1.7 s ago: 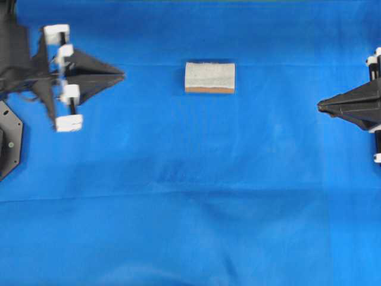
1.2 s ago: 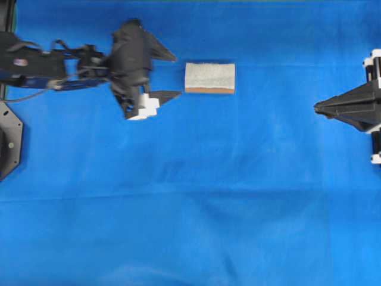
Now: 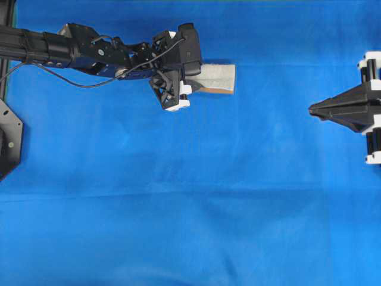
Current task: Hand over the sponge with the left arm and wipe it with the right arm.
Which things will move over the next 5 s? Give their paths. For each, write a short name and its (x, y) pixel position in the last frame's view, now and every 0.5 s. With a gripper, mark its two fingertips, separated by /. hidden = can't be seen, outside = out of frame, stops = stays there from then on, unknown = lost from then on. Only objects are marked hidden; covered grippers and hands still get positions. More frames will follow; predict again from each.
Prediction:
grey and orange sponge: (210, 78) (208, 84) (206, 100) (204, 117) (204, 118) (203, 119) (201, 118) (198, 118) (201, 123) (205, 128) (208, 125)
robot's left gripper: (195, 69)/(198, 86) (198, 71)/(201, 88) (194, 106)/(196, 122) (192, 107)/(193, 123) (191, 108)/(193, 124) (191, 109)/(192, 124) (192, 112)/(193, 125) (183, 99)/(185, 139) (143, 91)/(143, 134) stops
robot's right gripper: (316, 117)/(315, 103) (316, 117)/(315, 103) (309, 114)/(308, 100) (261, 120)/(261, 103) (215, 141)/(216, 95) (199, 138)/(202, 96) (201, 128)/(202, 108) (205, 126)/(206, 107) (207, 126)/(208, 107) (208, 133)/(210, 116) (213, 141)/(215, 125)

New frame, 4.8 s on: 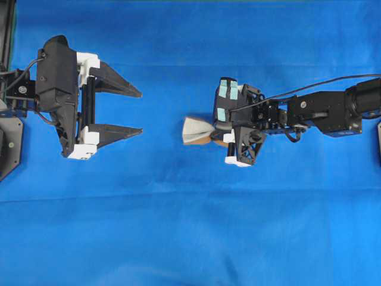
grey and orange sponge: (207, 131) (210, 117) (212, 102) (216, 94) (220, 89) (224, 84) (218, 142) (214, 170) (213, 143) (215, 123) (215, 123)
robot's right gripper: (212, 143)/(214, 127) (220, 118)/(223, 103) (224, 94)/(229, 80) (215, 160)/(216, 144) (219, 174)/(219, 158) (228, 93)/(232, 79) (221, 126)/(224, 111) (221, 196)/(220, 179) (219, 143)/(221, 127) (220, 127)/(223, 112) (219, 131)/(223, 109)

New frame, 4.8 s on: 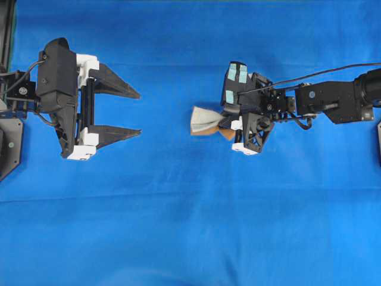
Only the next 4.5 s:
robot's left gripper: (140, 93)/(140, 135) (140, 93)/(140, 135) (140, 93)/(140, 136) (140, 93)/(140, 136) (138, 93)/(138, 135) (98, 86)/(96, 131) (58, 92)/(54, 135) (53, 104)/(47, 146) stops
robot's right gripper: (220, 127)/(222, 112) (218, 139)/(222, 104) (220, 135)/(223, 96) (232, 133)/(234, 89) (234, 133)/(236, 88) (286, 120)/(289, 71) (340, 120)/(343, 73) (341, 127)/(343, 83) stops

